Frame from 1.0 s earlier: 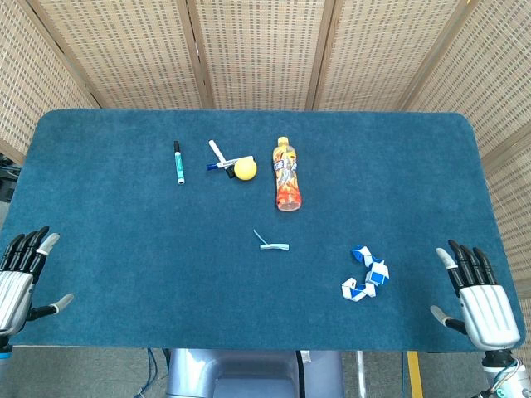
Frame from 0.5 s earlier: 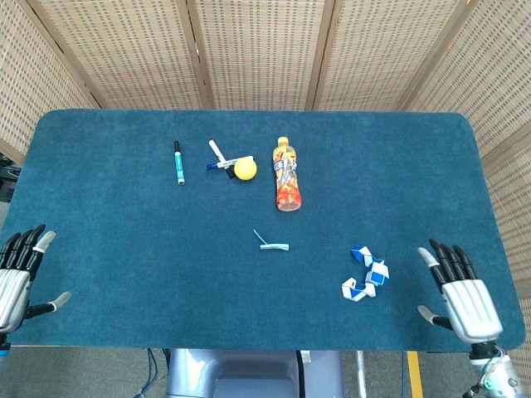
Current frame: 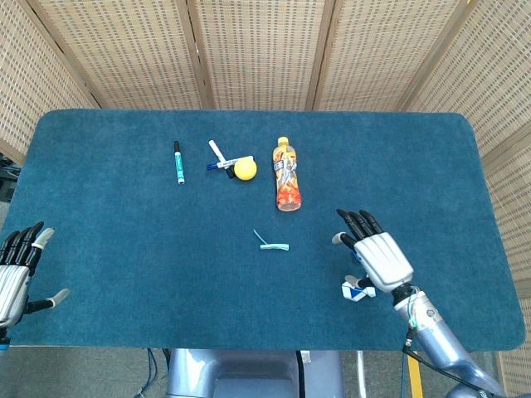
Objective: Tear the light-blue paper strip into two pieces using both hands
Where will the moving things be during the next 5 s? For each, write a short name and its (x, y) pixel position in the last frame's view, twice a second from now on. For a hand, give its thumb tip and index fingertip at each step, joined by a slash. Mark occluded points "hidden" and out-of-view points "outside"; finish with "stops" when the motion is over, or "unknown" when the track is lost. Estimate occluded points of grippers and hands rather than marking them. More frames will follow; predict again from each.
light-blue paper strip, longer piece: (275, 247) (275, 247) (275, 247) (275, 247) (275, 247) (275, 247) (272, 246) (267, 246) (261, 246) stops
light-blue paper strip, shorter piece: (260, 237) (260, 237) (260, 237) (260, 237) (260, 238) (259, 241) (256, 239) (250, 240) (244, 240) stops
left robot hand: (67, 291)/(52, 230) (71, 289)/(57, 228) (68, 288)/(54, 227) (70, 288)/(56, 227) (71, 288)/(57, 227) (72, 288)/(58, 227) (96, 275)/(91, 221) (155, 241)/(168, 204) (203, 232)/(217, 205) (221, 241)/(234, 220) (233, 240)/(240, 230)
right robot hand: (347, 278)/(334, 240) (308, 265)/(300, 237) (294, 253)/(290, 237) (292, 254)/(288, 238) (288, 251)/(285, 242) (287, 249)/(285, 242) (286, 246)/(284, 240) (281, 246)/(279, 240) (276, 246)/(273, 240) stops

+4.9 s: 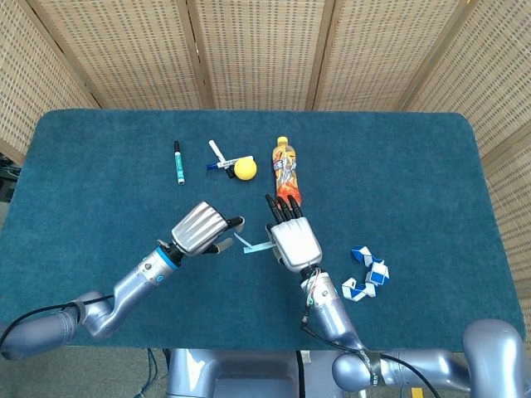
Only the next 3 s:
light-blue paper strip, longer piece: (260, 247) (262, 246) (266, 245) (271, 239) (283, 234) (265, 226) (265, 226)
light-blue paper strip, shorter piece: (243, 240) (245, 240) (248, 241) (236, 239) (187, 223) (178, 216) (178, 216)
left robot hand: (231, 240)/(240, 230) (239, 238)/(243, 233) (243, 239)/(246, 235) (232, 234)/(236, 231) (179, 221)/(183, 217) (130, 226)/(135, 170) (89, 242)/(76, 179)
right robot hand: (275, 247)/(272, 240) (277, 246)/(276, 240) (281, 245)/(279, 238) (287, 240)/(285, 234) (297, 234)/(296, 228) (309, 241)/(302, 186) (349, 238)/(349, 178)

